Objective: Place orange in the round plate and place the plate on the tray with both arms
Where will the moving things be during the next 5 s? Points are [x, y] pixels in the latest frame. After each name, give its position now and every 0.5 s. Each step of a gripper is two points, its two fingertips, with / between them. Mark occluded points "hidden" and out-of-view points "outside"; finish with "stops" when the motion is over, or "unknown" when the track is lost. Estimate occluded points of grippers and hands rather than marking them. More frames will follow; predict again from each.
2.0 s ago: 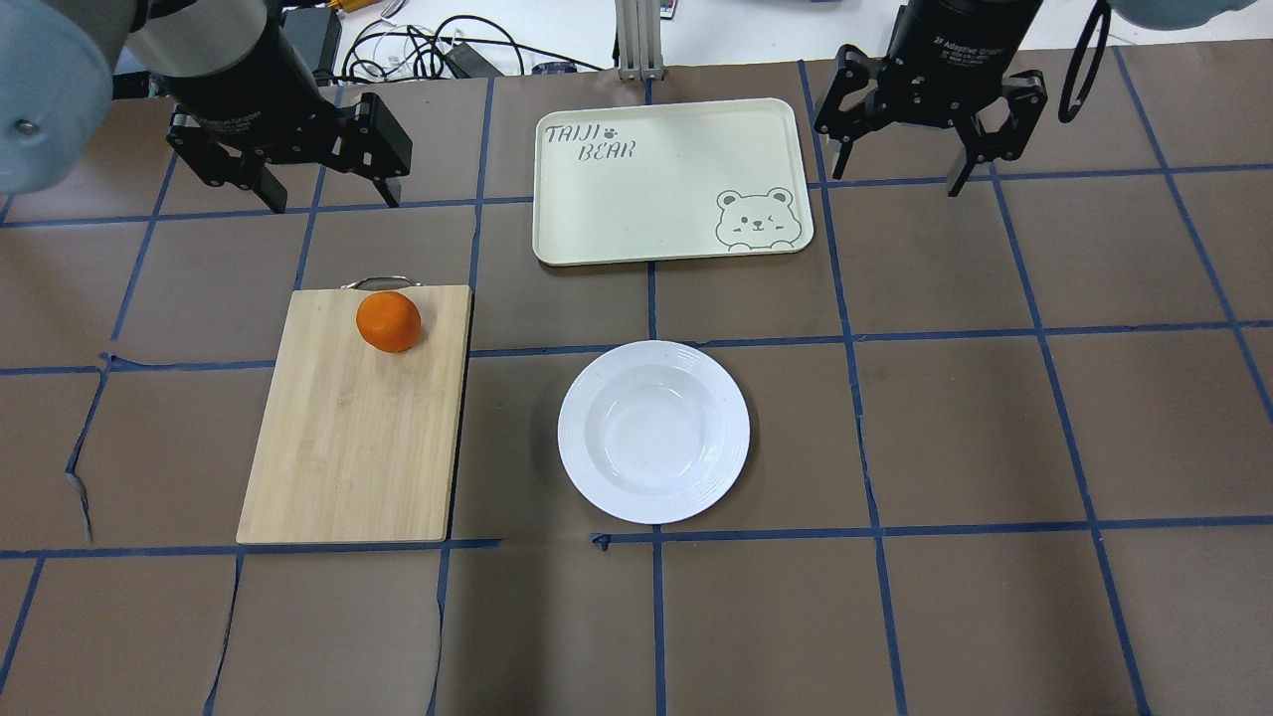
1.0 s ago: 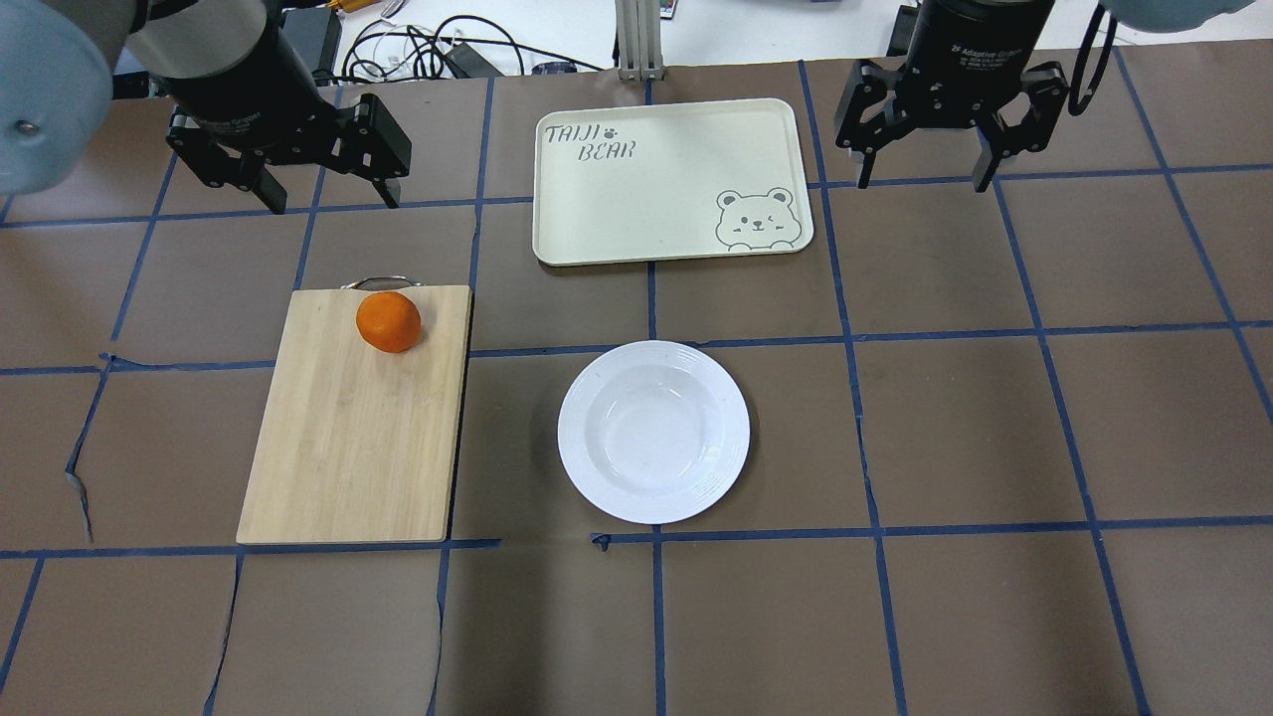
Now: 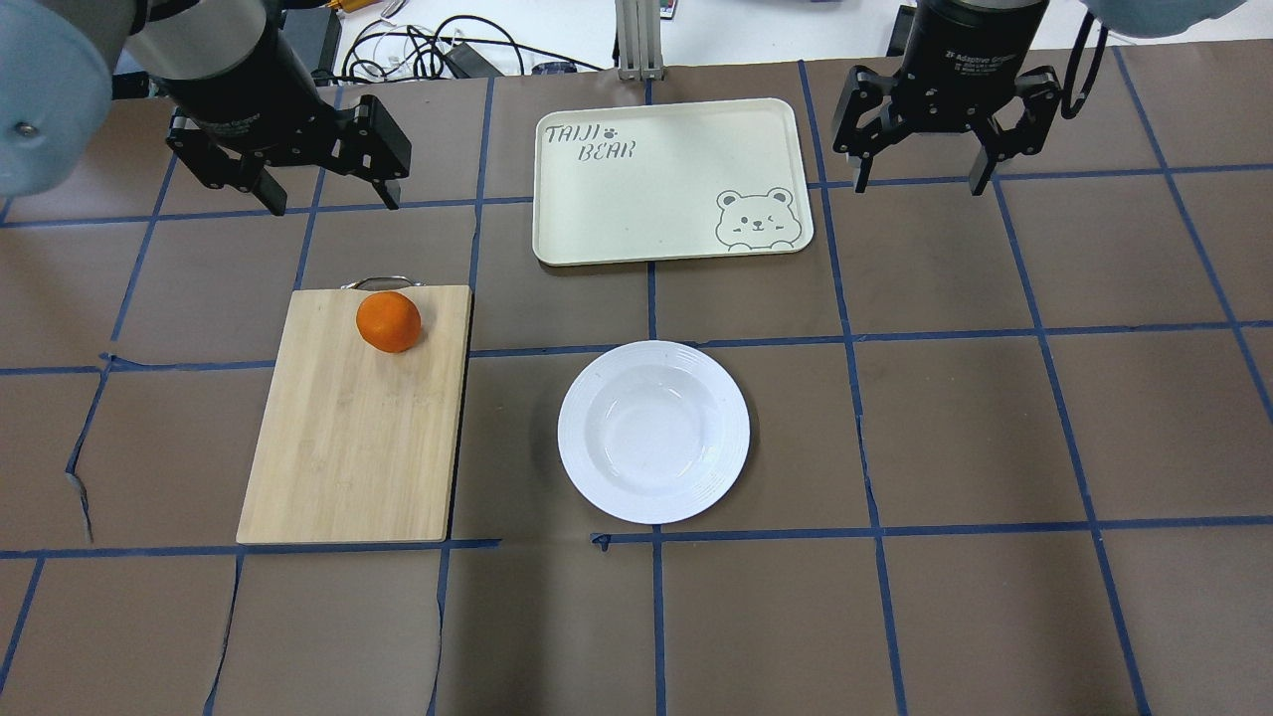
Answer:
orange: [390, 322] [390, 322] [390, 322] [390, 322] [390, 322] [390, 322] [419, 311] [494, 340] [593, 402] [629, 424] [629, 425]
robot's left gripper: [285, 209]/[389, 202] [279, 205]/[382, 198] [317, 183]/[407, 180] [332, 229]/[411, 228] [340, 293]/[412, 294] [358, 312]/[422, 312] [379, 301]/[431, 298] [494, 321]/[550, 314] [597, 400]/[652, 386] [597, 412]/[665, 394] [524, 317]/[602, 298]

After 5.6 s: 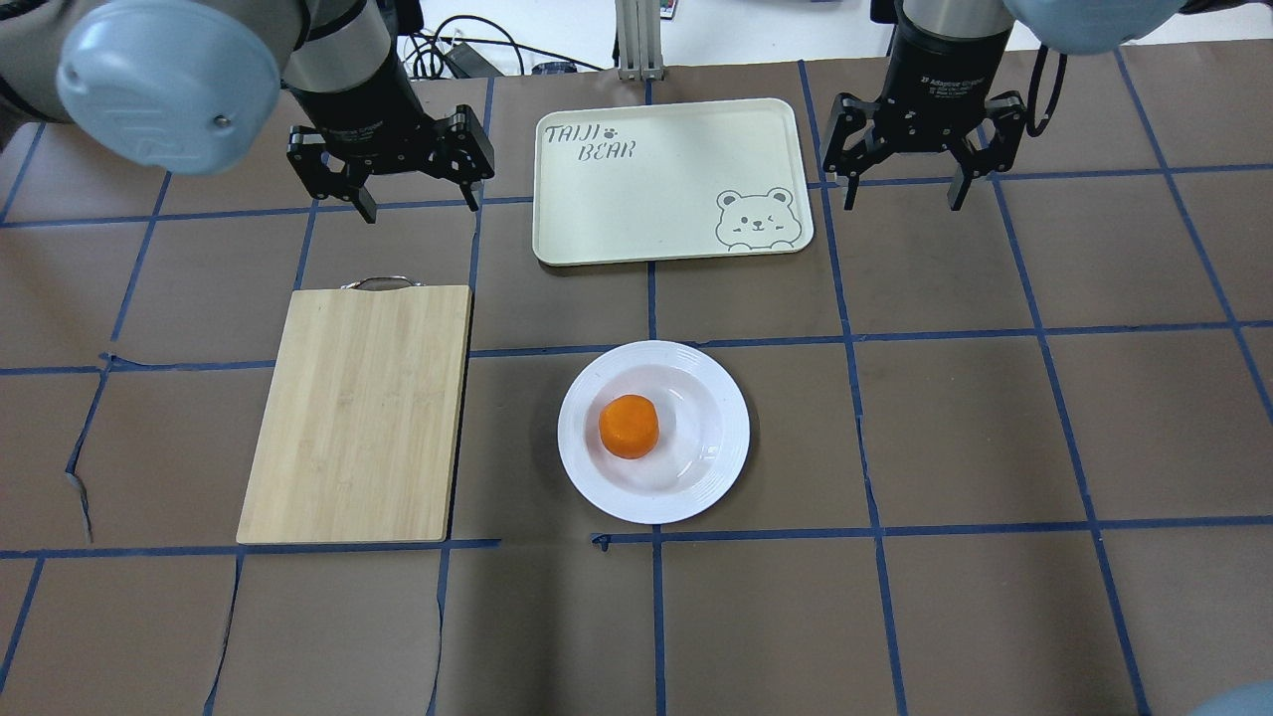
orange: [629, 426] [629, 426] [629, 426] [629, 426] [629, 426] [629, 426] [629, 426] [627, 426] [622, 420] [617, 393] [613, 366]
white round plate: [652, 432] [652, 432] [652, 432] [652, 432] [652, 432] [652, 432] [652, 432] [651, 432] [645, 428] [640, 409] [635, 389]
robot's left gripper: [379, 217]/[472, 204] [350, 168]/[451, 155] [344, 167]/[446, 155] [345, 182]/[447, 169] [344, 186]/[445, 173] [340, 184]/[441, 171] [336, 185]/[436, 170] [328, 182]/[429, 167] stops
robot's right gripper: [853, 203]/[950, 205] [832, 226]/[921, 229] [772, 268]/[847, 281] [759, 315]/[831, 328] [711, 354]/[774, 373] [689, 382]/[748, 403] [685, 387]/[742, 407] [678, 385]/[734, 402] [665, 391]/[709, 402] [677, 396]/[694, 399] [685, 389]/[690, 390]

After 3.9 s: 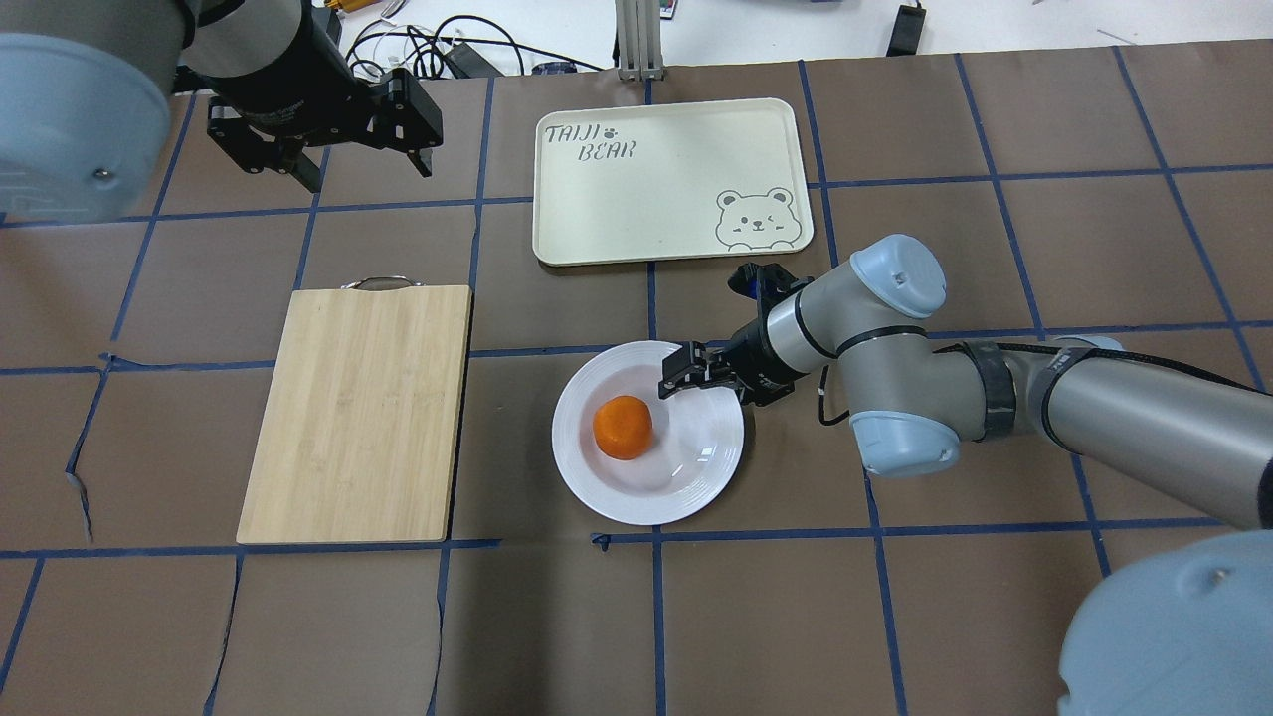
orange: [623, 426] [618, 398] [614, 371] [614, 333] [628, 258] [635, 185] [636, 163] stops
white round plate: [646, 432] [641, 412] [636, 393] [636, 361] [648, 284] [652, 208] [652, 183] [652, 184] [652, 186] stops
robot's right gripper: [663, 389]/[716, 402] [673, 395]/[698, 400] [685, 393]/[690, 394] [685, 350]/[690, 350] [703, 263]/[708, 264] [705, 189]/[709, 190] [701, 175]/[704, 176] [700, 173]/[704, 175] [700, 179]/[704, 180] [694, 170]/[725, 181] [727, 123]/[783, 138]

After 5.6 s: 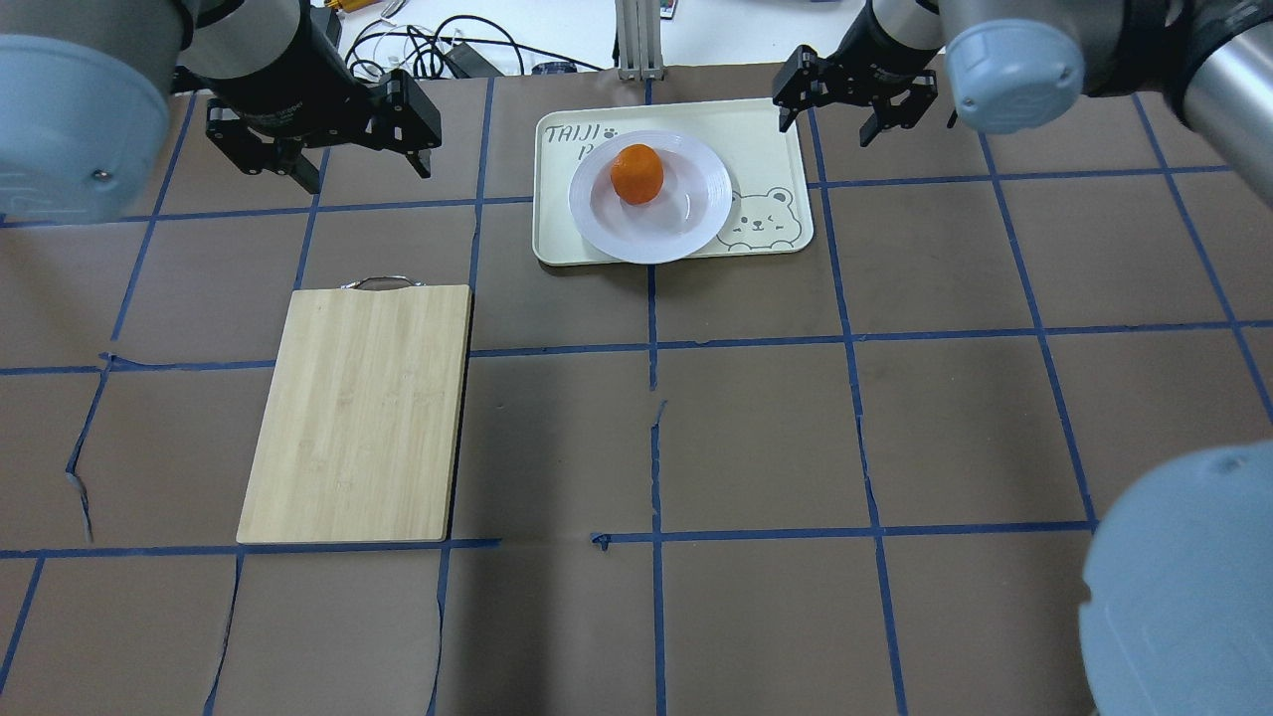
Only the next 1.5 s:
robot's right gripper: [781, 122]/[852, 137] [834, 154]/[923, 165] [857, 183]/[957, 193] [866, 191]/[969, 197]

